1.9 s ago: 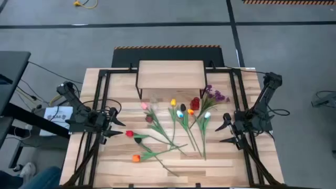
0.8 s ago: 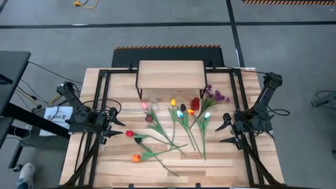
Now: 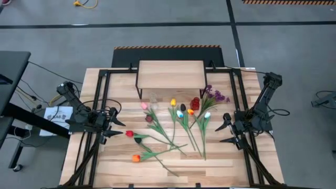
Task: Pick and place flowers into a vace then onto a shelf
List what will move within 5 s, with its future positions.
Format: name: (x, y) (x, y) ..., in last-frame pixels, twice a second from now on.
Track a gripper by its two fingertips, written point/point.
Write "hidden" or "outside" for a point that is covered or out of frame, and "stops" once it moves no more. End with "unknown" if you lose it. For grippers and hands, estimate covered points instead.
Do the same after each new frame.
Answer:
robot's left gripper: (126, 126)/(123, 133) (126, 126)/(123, 133) (125, 126)/(123, 133) (125, 126)/(123, 133) (126, 125)/(124, 132) (119, 125)/(117, 132) (115, 126)/(112, 133) (116, 127)/(112, 133) (117, 132)/(113, 138) stops
robot's right gripper: (219, 142)/(215, 132) (219, 142)/(215, 132) (219, 142)/(215, 132) (227, 135)/(223, 123) (226, 127)/(224, 115) (208, 120)/(209, 111) (187, 127)/(190, 120) (163, 131)/(168, 125) (163, 129)/(170, 125) (167, 131)/(175, 127) (168, 130)/(175, 127)

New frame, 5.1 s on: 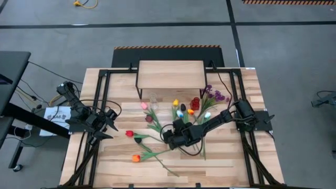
yellow tulip: (174, 123) (171, 123) (168, 124) (168, 126) (168, 128) (168, 128) (168, 128) (168, 128) (168, 128) (168, 128) (161, 130)
robot's right gripper: (168, 130)/(175, 127) (172, 128)/(172, 128) (171, 129)/(171, 129) (168, 128)/(168, 128) (163, 131)/(163, 131) (165, 123)/(166, 122) (163, 126)/(168, 121) (165, 126)/(170, 122) (167, 125)/(170, 123) (169, 125)/(169, 125) (160, 129)/(160, 128)

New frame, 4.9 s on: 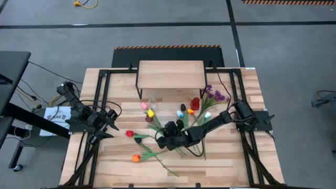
yellow tulip: (164, 131) (148, 126) (137, 122) (133, 119) (133, 121) (133, 121) (133, 121) (131, 121) (125, 112) (124, 102) (138, 90)
robot's left gripper: (119, 131)/(115, 137) (120, 128)/(116, 134) (123, 120)/(120, 126) (133, 118)/(132, 125) (141, 120)/(139, 128) (137, 120)/(135, 127) (138, 122)/(137, 124) (136, 121)/(136, 121) (132, 109)/(132, 109) (130, 95)/(130, 95) (141, 88)/(141, 88)
robot's right gripper: (161, 129)/(161, 129) (148, 128)/(148, 127) (133, 118)/(133, 118) (132, 118)/(132, 118) (132, 121)/(132, 121) (133, 121)/(133, 121) (133, 121)/(133, 121) (135, 122)/(137, 117) (139, 125)/(143, 115) (145, 130)/(149, 121) (147, 136)/(150, 127)

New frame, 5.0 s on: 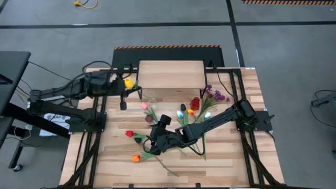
yellow tulip: (138, 90) (142, 88) (148, 89) (143, 91) (144, 87) (144, 83) stops
clear glass vase: (152, 101) (152, 101) (152, 101) (145, 102) stops
robot's left gripper: (141, 88)/(141, 88) (145, 84)/(145, 84) (150, 87)/(150, 87) (147, 88)/(147, 90) (147, 86)/(147, 92) (146, 85)/(147, 92) (134, 81)/(134, 89) (117, 95)/(116, 102) (123, 106)/(121, 113) (125, 110)/(123, 116) (126, 110)/(123, 117)
robot's right gripper: (147, 136)/(150, 127) (148, 137)/(150, 128) (148, 138)/(151, 129) (148, 138)/(151, 129) (148, 138)/(151, 129) (148, 138)/(151, 129) (152, 137)/(155, 129) (154, 141)/(156, 133) (154, 140)/(156, 132) (153, 140)/(155, 133) (153, 141)/(155, 136)

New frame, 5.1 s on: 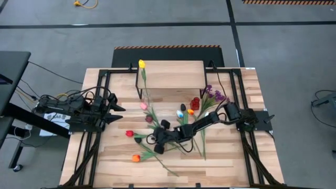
red tulip: (151, 139) (148, 143) (142, 132) (137, 112) (135, 107) (135, 108) (134, 109) (134, 106) (134, 102) (137, 93) (138, 83)
orange tulip: (158, 153) (165, 162) stops
black tulip: (155, 157) (162, 163) stops
robot's left gripper: (126, 110)/(123, 117) (127, 110)/(125, 116) (127, 110)/(125, 116) (127, 107)/(125, 114) (135, 104)/(134, 111) (141, 106)/(140, 114) (141, 104)/(140, 112) (141, 107)/(141, 107) (137, 97)/(137, 97) (137, 85)/(137, 85) (139, 80)/(139, 80)
robot's right gripper: (154, 139)/(155, 137) (152, 142)/(152, 142) (149, 129)/(149, 129) (140, 111)/(140, 111) (139, 108)/(139, 108) (139, 108)/(139, 108) (139, 109)/(139, 109) (138, 112)/(139, 109) (140, 123)/(141, 113) (148, 134)/(149, 124) (150, 139)/(151, 129)

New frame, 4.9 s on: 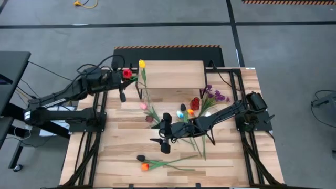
red tulip: (138, 83) (139, 84) (142, 85) (146, 87) (150, 86) stops
robot's left gripper: (137, 79)/(137, 79) (139, 82)/(139, 82) (142, 81)/(142, 82) (143, 83)/(143, 87) (137, 81)/(139, 86) (128, 89)/(128, 94) (119, 100)/(117, 105) (124, 107)/(122, 112) (129, 114)/(127, 119) (133, 117)/(131, 122) (133, 118)/(132, 123)
robot's right gripper: (150, 139)/(151, 129) (150, 140)/(152, 130) (150, 140)/(152, 130) (151, 140)/(152, 130) (151, 140)/(152, 130) (155, 140)/(157, 130) (162, 138)/(166, 129) (173, 137)/(180, 131) (166, 157)/(169, 148) (168, 164)/(170, 155) (172, 166)/(173, 157)

